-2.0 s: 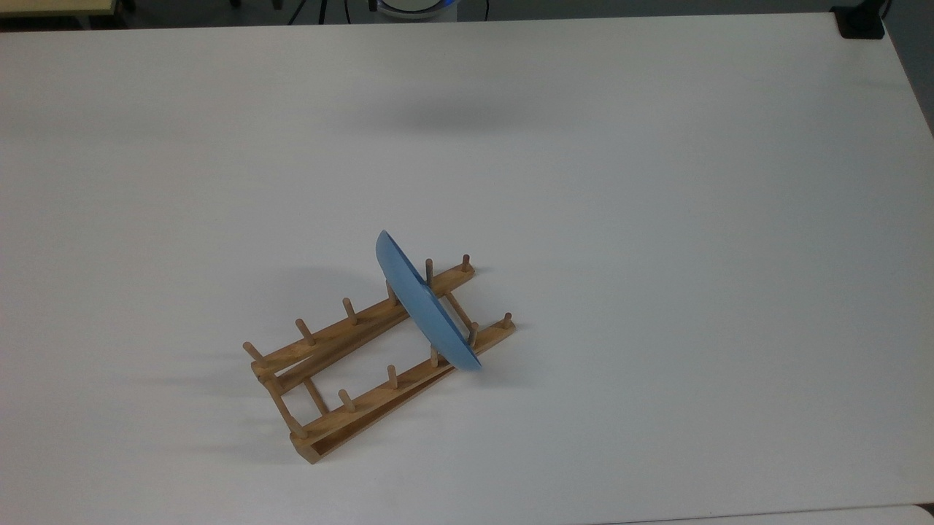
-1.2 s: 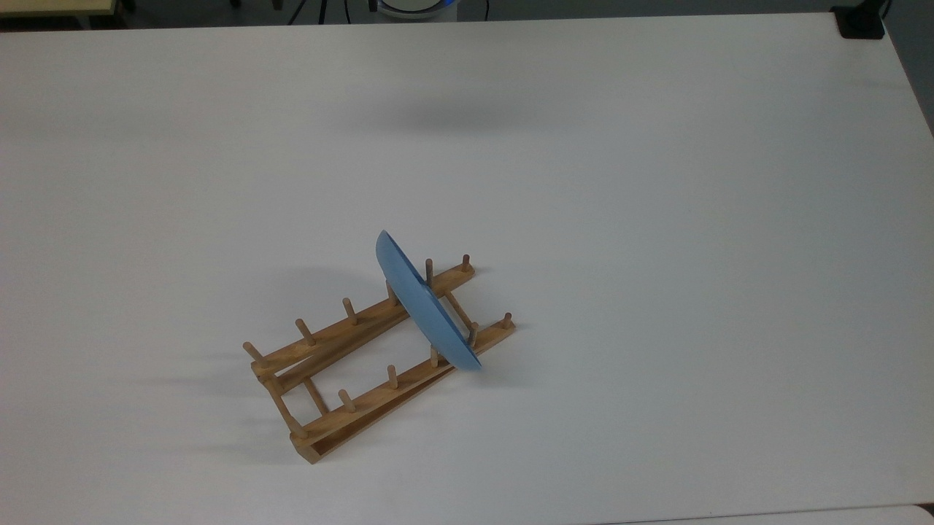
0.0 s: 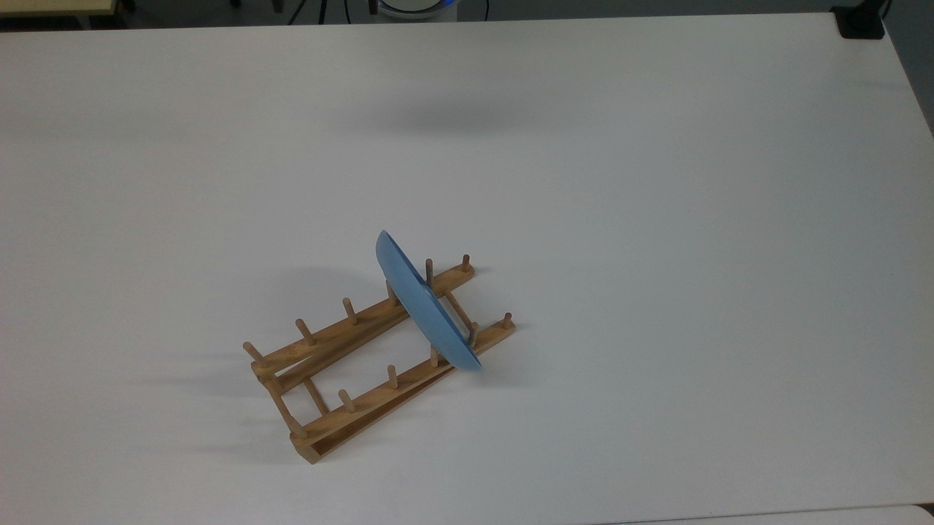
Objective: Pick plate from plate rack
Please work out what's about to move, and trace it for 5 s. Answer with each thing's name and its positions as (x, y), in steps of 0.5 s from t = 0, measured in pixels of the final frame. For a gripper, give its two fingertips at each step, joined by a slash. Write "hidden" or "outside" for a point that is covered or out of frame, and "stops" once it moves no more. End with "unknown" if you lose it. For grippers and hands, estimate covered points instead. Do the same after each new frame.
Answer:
blue plate: (429, 300) (429, 300) (429, 300) (429, 300) (429, 300) (429, 300) (430, 302) (431, 311) (430, 317) (426, 311) (435, 325)
gripper: (284, 9)/(370, 12) (285, 14)/(371, 13) (277, 55)/(366, 49) (320, 167)/(408, 185) (351, 238)/(414, 261) (364, 255)/(409, 270) (378, 258)/(411, 269) (384, 261)/(401, 267) (383, 260)/(395, 264) (372, 235)/(383, 239) (354, 205)/(364, 209)

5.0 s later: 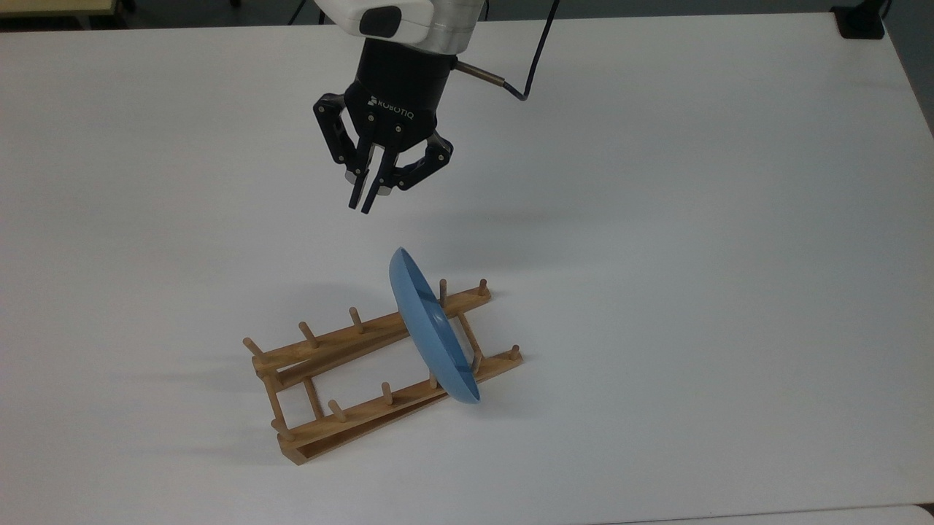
blue plate: (435, 325) (434, 322) (433, 322) (433, 321) (433, 320) (432, 315) (419, 263) (385, 144) (339, 124) (343, 165) (337, 175)
gripper: (355, 206)/(365, 210) (339, 199)/(387, 218) (356, 228)/(412, 251) (365, 251)/(409, 270) (384, 265)/(392, 268) (382, 257)/(388, 260) (368, 207)/(374, 209) (312, 99)/(319, 99) (265, 102)/(270, 102) (273, 153)/(279, 152) (257, 169)/(297, 166)

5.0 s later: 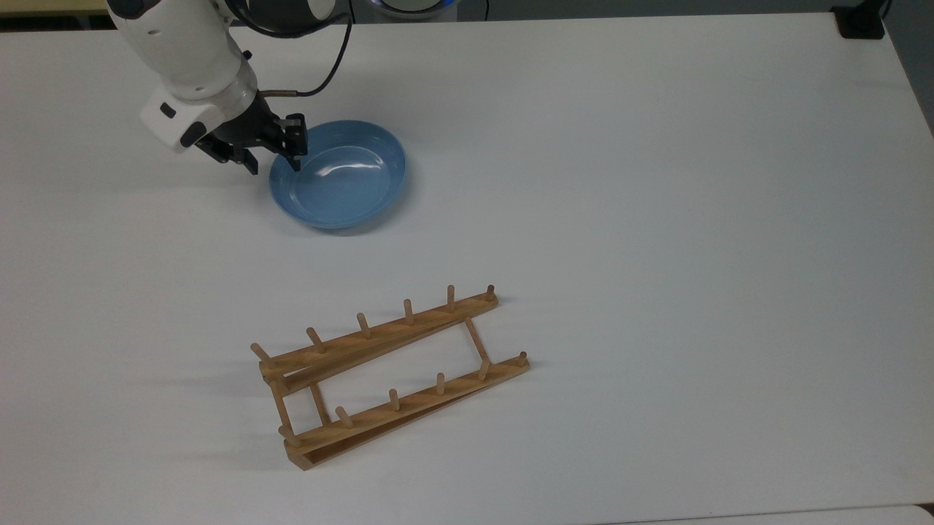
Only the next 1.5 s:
gripper: (259, 170)/(296, 166) (234, 136)/(299, 144) (283, 22)/(358, 38) (305, 12)/(385, 24)

